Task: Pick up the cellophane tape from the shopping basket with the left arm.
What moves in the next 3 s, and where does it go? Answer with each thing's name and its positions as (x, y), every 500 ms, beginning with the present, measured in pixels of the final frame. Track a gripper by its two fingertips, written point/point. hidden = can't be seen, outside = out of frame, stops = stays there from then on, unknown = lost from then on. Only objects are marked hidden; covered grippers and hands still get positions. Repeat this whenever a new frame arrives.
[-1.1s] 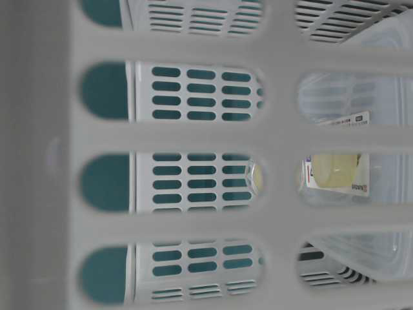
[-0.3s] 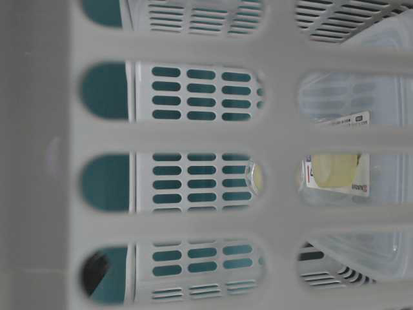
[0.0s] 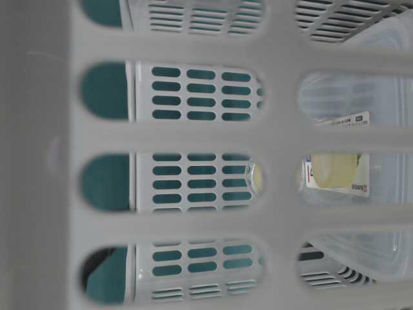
yellowish cellophane tape roll: (334, 167) (334, 167) (334, 167) (334, 167) (332, 168) (266, 167) (68, 165)
black and white robot gripper: (129, 220)/(131, 213) (227, 182)/(212, 173) (330, 169)/(298, 161) (353, 163)/(321, 156) (368, 160)/(340, 153) (292, 155)/(271, 150) (85, 149)/(77, 143)

